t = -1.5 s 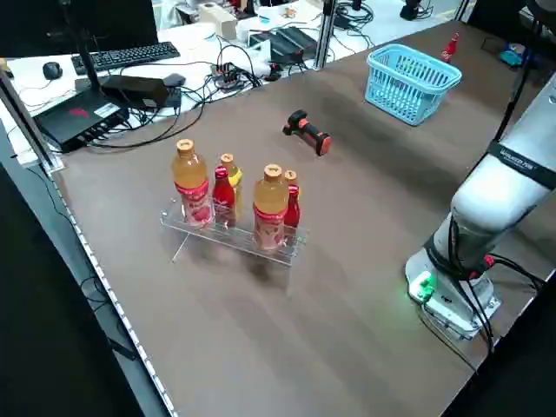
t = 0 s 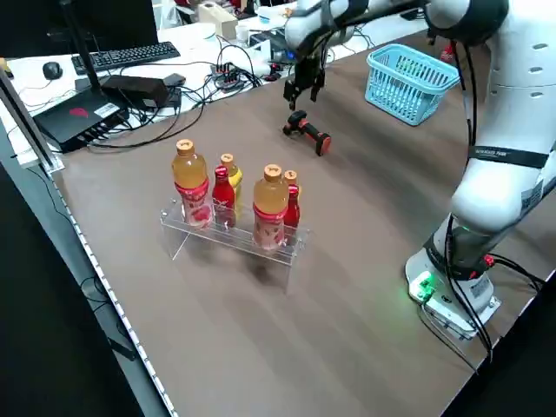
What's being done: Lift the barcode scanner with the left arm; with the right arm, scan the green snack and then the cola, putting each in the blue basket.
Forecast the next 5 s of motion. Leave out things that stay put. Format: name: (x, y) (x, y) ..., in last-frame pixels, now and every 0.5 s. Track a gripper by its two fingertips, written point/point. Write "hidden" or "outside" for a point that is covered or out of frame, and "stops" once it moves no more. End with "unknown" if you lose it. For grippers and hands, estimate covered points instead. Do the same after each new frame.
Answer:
black and orange barcode scanner: (307, 132) (307, 132) (307, 132) (306, 132) (305, 133) (304, 115) (303, 94) (320, 77) (340, 61) (360, 45) (374, 28)
left gripper: (292, 109)/(314, 101) (294, 119)/(314, 111) (296, 129)/(314, 121) (298, 137)/(313, 129) (301, 136)/(309, 130) (300, 118)/(308, 113) (299, 97)/(307, 92) (316, 81)/(324, 75) (336, 65)/(344, 59) (356, 49)/(364, 43) (368, 34)/(375, 28)
right gripper: (431, 44)/(450, 49) (427, 52)/(445, 58) (423, 60)/(440, 66) (420, 66)/(435, 72) (422, 67)/(432, 71) (421, 55)/(430, 58) (421, 42)/(427, 44) outside outside outside outside

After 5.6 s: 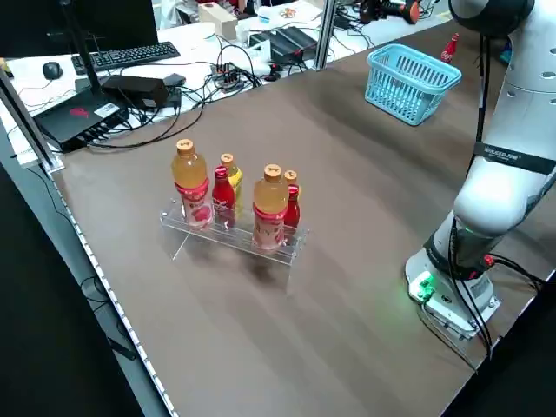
black and orange barcode scanner: (389, 9) hidden hidden hidden hidden hidden hidden (398, 16) (381, 35) (372, 39) (371, 39)
green snack pack: hidden hidden hidden hidden hidden hidden hidden (408, 53) (406, 94) (405, 105) (405, 105)
left gripper: (382, 17)/(387, 10) outside outside outside outside outside outside (393, 21)/(398, 16) (375, 40)/(381, 34) (366, 44)/(374, 38) (365, 44)/(373, 38)
right gripper: outside outside outside outside outside (406, 27)/(413, 30) (409, 35)/(417, 37) (411, 42)/(419, 45) (407, 46)/(419, 53) (415, 33)/(427, 41) outside

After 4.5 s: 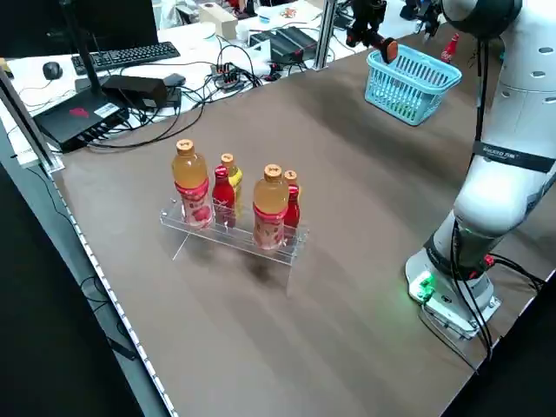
black and orange barcode scanner: (372, 39) (371, 39) (370, 39) (370, 42) (370, 44) (369, 44) (369, 44) (369, 44) (369, 44) (383, 37) (401, 27)
cola bottle with red label: (447, 55) (447, 55) (447, 55) (447, 55) (447, 55) (447, 55) (447, 55) (447, 55) (447, 53) (445, 45) (442, 35)
left gripper: (366, 44)/(374, 38) (365, 44)/(373, 38) (365, 44)/(373, 37) (365, 47)/(373, 41) (364, 49)/(372, 43) (364, 49)/(372, 43) (364, 49)/(372, 43) (364, 49)/(372, 43) (364, 49)/(372, 43) (377, 43)/(385, 36) (396, 33)/(402, 27)
right gripper: (415, 33)/(427, 41) outside outside (448, 34)/(461, 37) (448, 39)/(460, 42) (449, 43)/(459, 45) (449, 43)/(458, 45) (450, 42)/(458, 44) (451, 39)/(458, 42) (449, 30)/(456, 33) (445, 19)/(453, 22)

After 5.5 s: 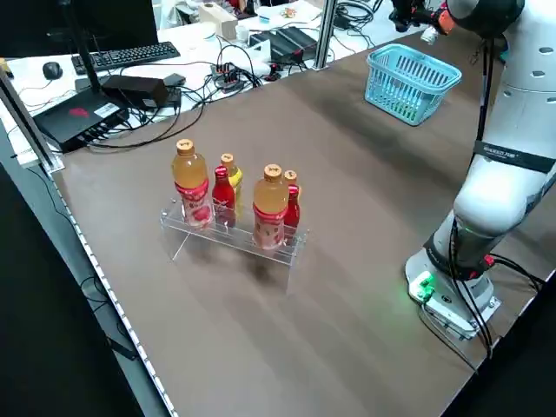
black and orange barcode scanner: (421, 17) (425, 14) (429, 11) (430, 11) (426, 15) (423, 17) (411, 19) (398, 24) (366, 66) (334, 108) (322, 125)
cola bottle with red label: (439, 23) (437, 20) (435, 17) (433, 15) (433, 17) (432, 20) (431, 36) (429, 52) (426, 67) (424, 82) (423, 87)
left gripper: (415, 23)/(420, 17) (419, 20)/(424, 13) (423, 16)/(428, 10) (424, 16)/(429, 10) (420, 20)/(425, 14) (417, 22)/(423, 16) (405, 25)/(411, 18) (392, 30)/(398, 23) (361, 71)/(368, 64) (329, 112)/(338, 106) (313, 119)/(326, 113)
right gripper: (442, 8)/(450, 10) (440, 5)/(448, 8) (438, 2)/(446, 5) (437, 0)/(445, 3) (436, 1)/(444, 3) (436, 3)/(444, 6) (434, 15)/(447, 19) (433, 25)/(449, 30) outside outside outside

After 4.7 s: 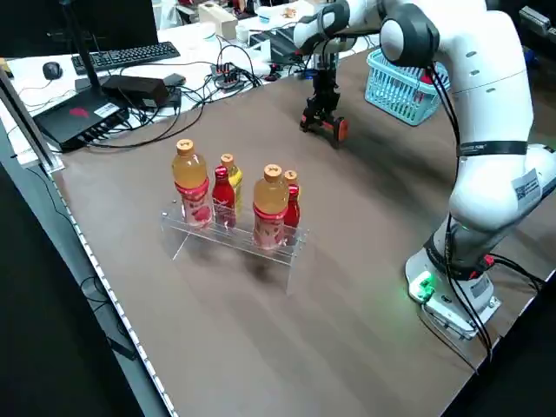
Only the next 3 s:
left gripper: (319, 126)/(328, 120) (311, 115)/(325, 110) (303, 105)/(323, 100) (302, 73)/(324, 69) (302, 38)/(327, 35) outside outside

